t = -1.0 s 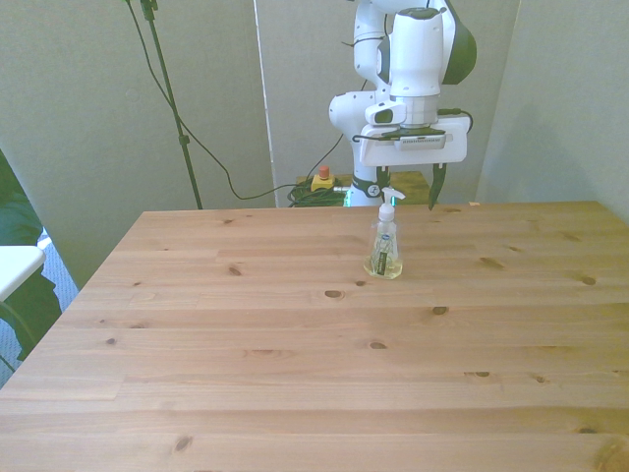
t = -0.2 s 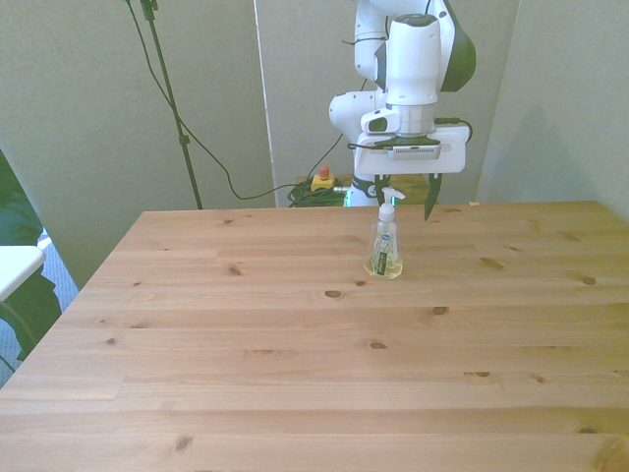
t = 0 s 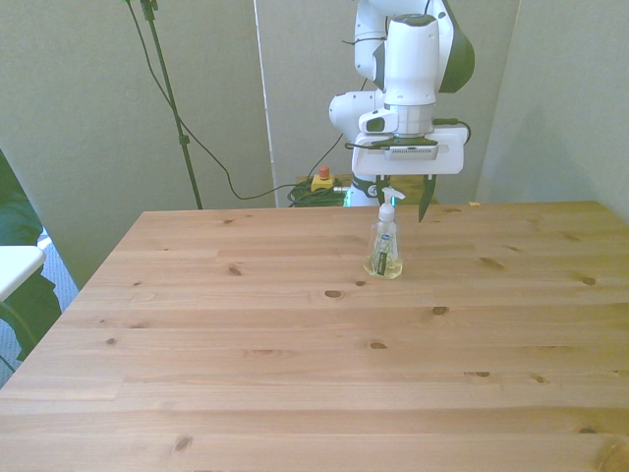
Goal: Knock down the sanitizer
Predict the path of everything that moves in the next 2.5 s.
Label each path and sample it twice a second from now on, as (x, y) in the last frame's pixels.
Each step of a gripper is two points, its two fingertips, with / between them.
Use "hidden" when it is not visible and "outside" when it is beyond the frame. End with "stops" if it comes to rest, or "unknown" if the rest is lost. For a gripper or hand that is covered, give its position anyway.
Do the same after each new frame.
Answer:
clear sanitizer pump bottle: (384, 242) (384, 242) (379, 265) (369, 311) stops
robot gripper: (384, 220)/(420, 222) (389, 230)/(404, 231) (385, 245)/(388, 246) (367, 262)/(370, 263) (358, 277)/(361, 277) (361, 269)/(376, 270)

